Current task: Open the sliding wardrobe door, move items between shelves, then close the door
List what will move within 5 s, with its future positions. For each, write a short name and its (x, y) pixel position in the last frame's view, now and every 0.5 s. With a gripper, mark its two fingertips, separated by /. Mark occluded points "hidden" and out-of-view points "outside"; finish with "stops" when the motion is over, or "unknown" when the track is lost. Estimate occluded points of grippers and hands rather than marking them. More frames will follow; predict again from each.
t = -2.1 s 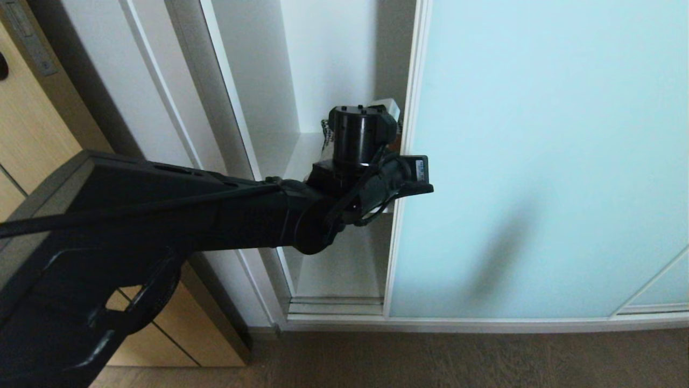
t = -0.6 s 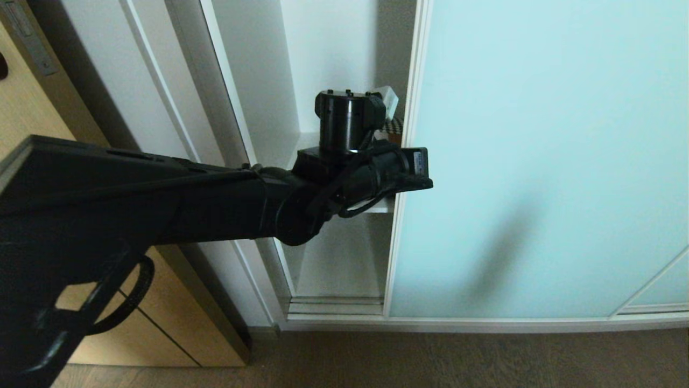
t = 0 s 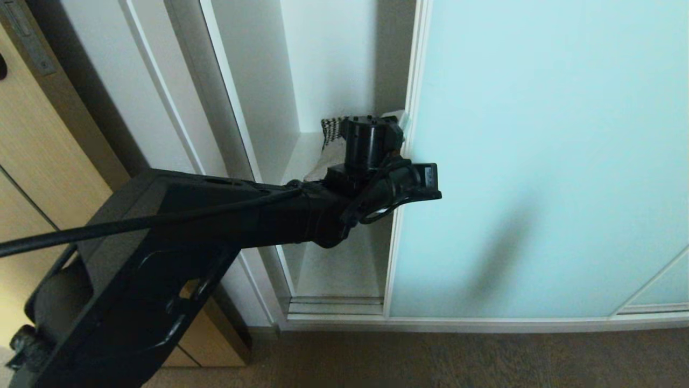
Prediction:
light blue sliding wardrobe door: (543, 154) (543, 154) (542, 154) (534, 154) (525, 153) (514, 152) (501, 151) (484, 149) (468, 148) (455, 146) (447, 145)
robot's left gripper: (427, 167)/(428, 167) (415, 172)/(415, 172) (405, 175)/(406, 175) (389, 167)/(389, 167) (378, 159)/(379, 159) (357, 158)/(358, 158) (332, 152)/(333, 152) (304, 149)/(305, 149) (288, 142)/(289, 142) (280, 133)/(280, 133) (263, 120)/(263, 120)

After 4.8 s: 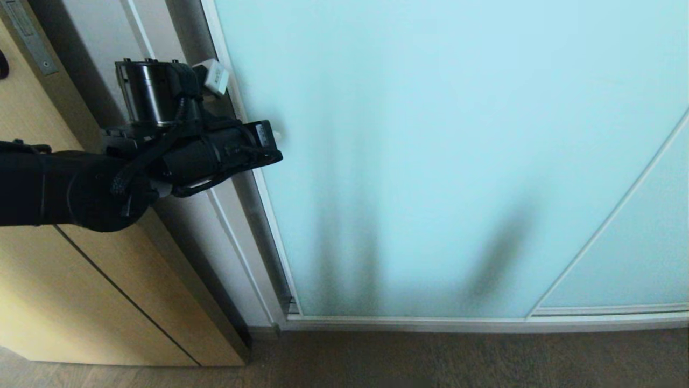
robot's left gripper: (272, 132)/(273, 131) (231, 104)/(232, 104) (118, 128)/(119, 128) (25, 199)/(26, 199) outside outside outside stops

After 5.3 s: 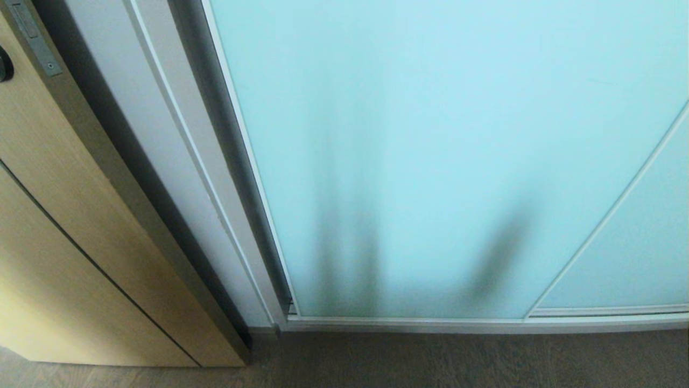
robot's left gripper: outside outside outside outside (37, 153)/(38, 153) (78, 114)/(79, 114) (102, 87)/(104, 87) (126, 82)/(127, 82) (137, 81)/(138, 81) (160, 83)/(162, 84) (178, 86)/(179, 86)

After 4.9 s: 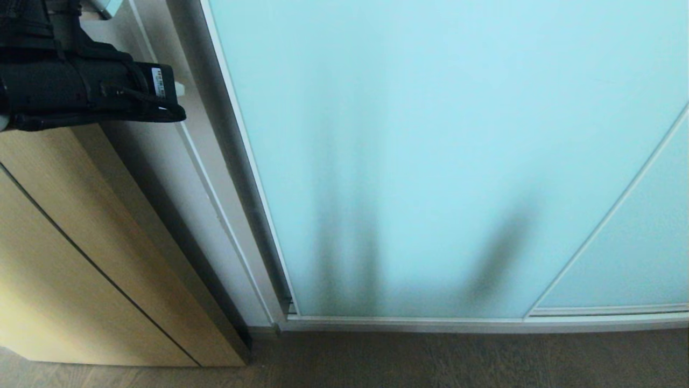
robot's left gripper: (176, 86)/(177, 86) (183, 83)/(183, 83) (203, 76)/(204, 76) (195, 67)/(196, 67) (161, 62)/(162, 62) (161, 68)/(162, 68) (181, 92)/(182, 92) (197, 101)/(198, 101) (210, 101)/(211, 101) (223, 105)/(224, 105) (242, 112)/(243, 112)

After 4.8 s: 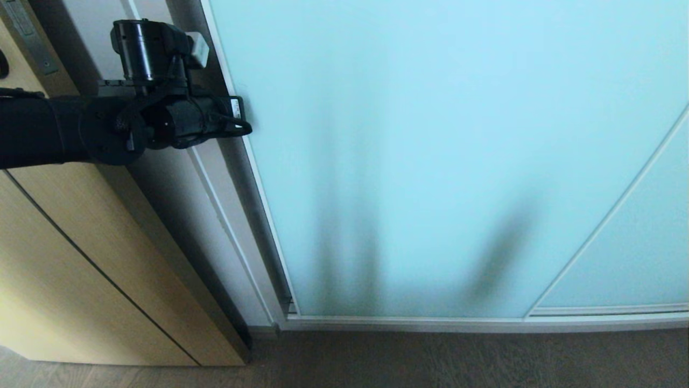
light blue sliding wardrobe door: (445, 144) (463, 146) (487, 149) (508, 151) (523, 153) (537, 154) (543, 154) (549, 155) (555, 156) (561, 157) (566, 157)
robot's left gripper: (232, 110)/(233, 110) (259, 114)/(259, 114) (286, 120)/(287, 120) (319, 126)/(320, 126) (348, 140)/(348, 140) (373, 148)/(374, 148) (394, 162)/(395, 162) (425, 169)/(425, 169) (444, 173)/(445, 173) (431, 139)/(432, 139) (313, 95)/(314, 95)

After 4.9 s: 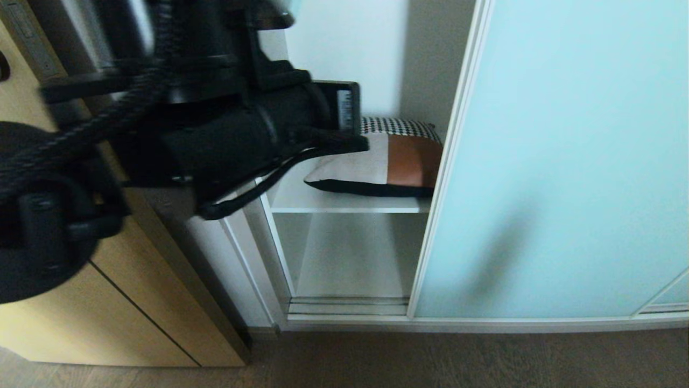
robot's left gripper: (338, 93)/(339, 93) (121, 163)/(123, 163) outside outside outside outside stops

